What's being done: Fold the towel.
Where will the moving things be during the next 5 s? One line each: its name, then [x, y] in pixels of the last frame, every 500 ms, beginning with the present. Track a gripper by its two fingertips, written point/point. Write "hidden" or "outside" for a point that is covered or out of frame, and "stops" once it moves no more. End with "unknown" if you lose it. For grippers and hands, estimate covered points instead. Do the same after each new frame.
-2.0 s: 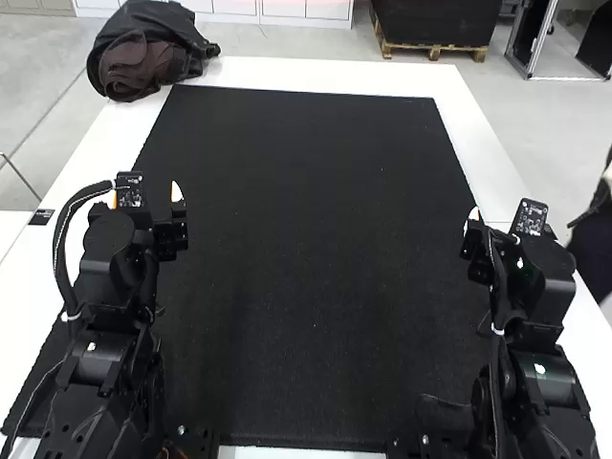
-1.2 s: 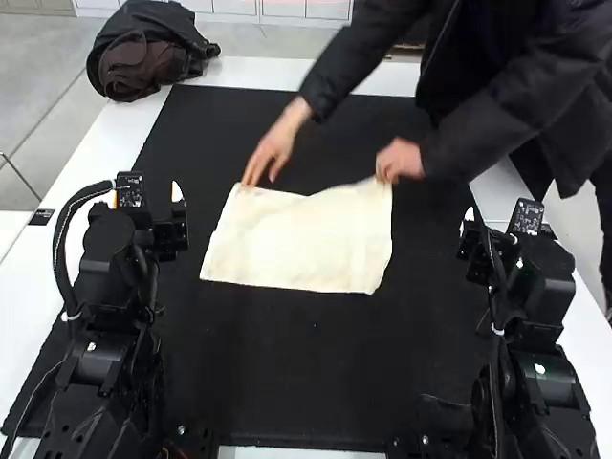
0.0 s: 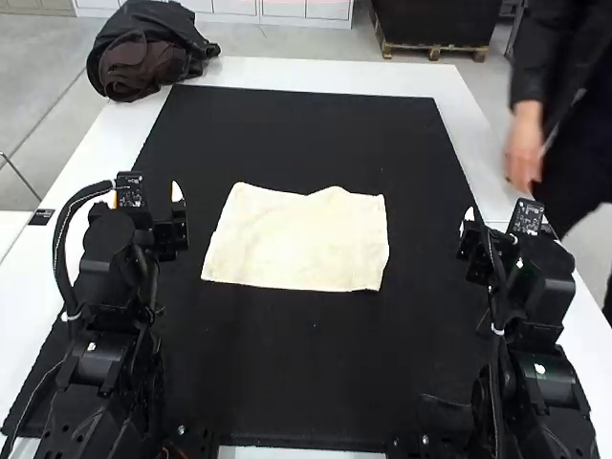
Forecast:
robot's left gripper: [122, 192]/[176, 187] [123, 194]/[176, 187] [123, 195]/[176, 186] [123, 195]/[176, 186] [117, 178]/[172, 169] [93, 116]/[155, 115] [102, 80]/[159, 83] [148, 147]/[192, 154] [181, 174]/[219, 180] [199, 186]/[233, 190] [209, 195]/[240, 198]
robot's right gripper: [474, 210]/[525, 219] [472, 210]/[522, 219] [469, 211]/[519, 218] [466, 212]/[516, 218] [470, 200]/[522, 203] [489, 140]/[552, 133] [457, 110]/[504, 107] [431, 158]/[469, 158] [398, 189]/[432, 188] [385, 193]/[416, 193] [375, 195]/[404, 196]

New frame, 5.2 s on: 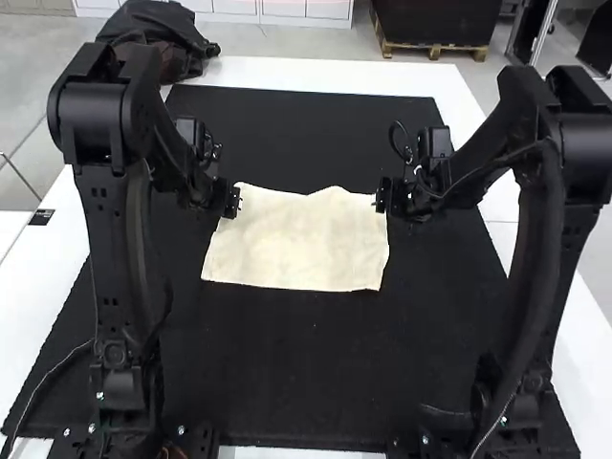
cream towel: [297, 239] [297, 239] [297, 239] [297, 239] [297, 238] [296, 233] [296, 235] [297, 239] [297, 245] [297, 253] [296, 257]
robot's left gripper: [210, 198]/[242, 202] [212, 197]/[243, 201] [213, 196]/[243, 200] [224, 198]/[234, 200] [232, 197]/[232, 197] [225, 179]/[225, 179] [220, 179]/[220, 179] [217, 191]/[217, 191] [210, 203]/[210, 203] [209, 225]/[209, 225] [208, 230]/[208, 230]
robot's right gripper: [374, 198]/[403, 199] [371, 200]/[400, 201] [362, 203]/[389, 203] [373, 206]/[384, 205] [381, 205]/[381, 205] [385, 185]/[385, 185] [391, 186]/[391, 186] [392, 201]/[392, 201] [395, 208]/[395, 208] [396, 237]/[396, 237] [393, 245]/[393, 245]

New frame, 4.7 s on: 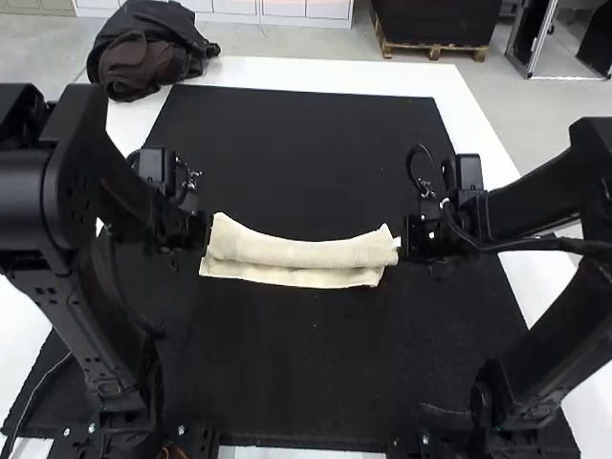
cream towel: [297, 257] [295, 257] [292, 256] [290, 255] [288, 255] [288, 255] [291, 256] [302, 251] [287, 247] [274, 245] [263, 246]
robot's left gripper: [209, 232]/[209, 232] [200, 229]/[211, 231] [168, 222]/[207, 231] [161, 216]/[201, 223] [153, 210]/[194, 213] [131, 201]/[174, 196] [132, 205]/[174, 200] [130, 201]/[173, 196] [127, 201]/[170, 196] [124, 200]/[168, 195] [125, 208]/[169, 203]
robot's right gripper: [395, 238]/[395, 238] [389, 253]/[396, 253] [380, 250]/[410, 250] [373, 239]/[402, 238] [363, 247]/[391, 246] [364, 251]/[390, 249] [376, 255]/[376, 255] [382, 221]/[382, 221] [338, 205]/[338, 205] [295, 200]/[295, 200] [266, 205]/[266, 205]

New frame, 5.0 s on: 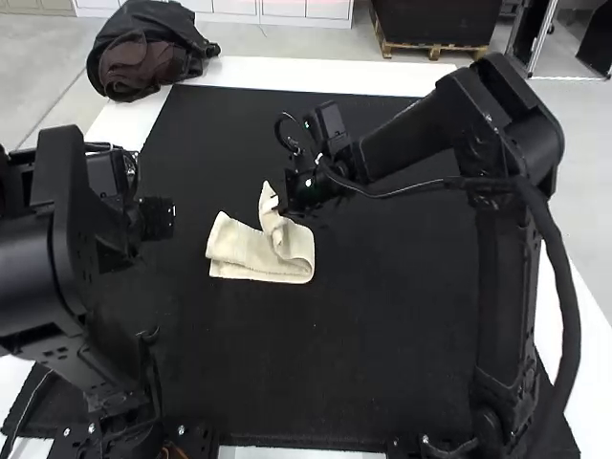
cream towel: [263, 246] [257, 245] [252, 244] [249, 245] stops
robot's right gripper: [266, 205]/[266, 205] [245, 207]/[245, 207] [233, 209]/[233, 209] [222, 214]/[228, 214] [199, 190]/[221, 192] [218, 180]/[220, 181] [236, 199]/[236, 199] [235, 212]/[235, 212] [227, 223]/[227, 223] [213, 220]/[213, 220] [198, 226]/[198, 226]

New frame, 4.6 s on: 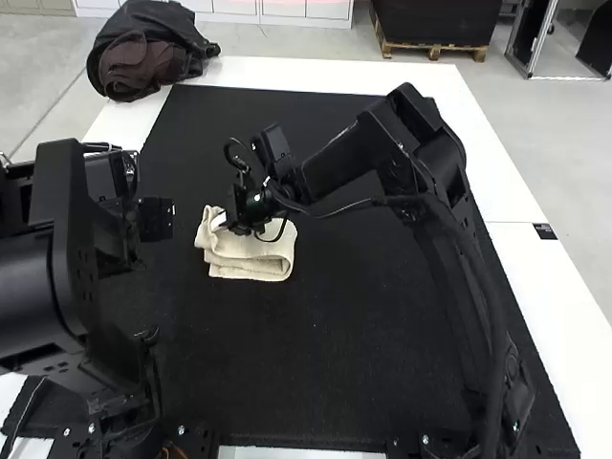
robot's left gripper: [124, 207]/[168, 202] [124, 207]/[168, 202] [124, 206]/[168, 202] [124, 205]/[168, 200] [124, 205]/[168, 200] [121, 188]/[166, 181] [116, 137]/[164, 133] [124, 64]/[178, 60] [80, 6]/[151, 3] [41, 26]/[123, 22] [71, 103]/[142, 105]
robot's right gripper: [210, 223]/[210, 223] [197, 223]/[197, 223] [214, 208]/[214, 208] [215, 229]/[215, 229] [218, 239]/[218, 239] [214, 190]/[214, 190] [228, 76]/[239, 85] outside outside outside [543, 86]/outside

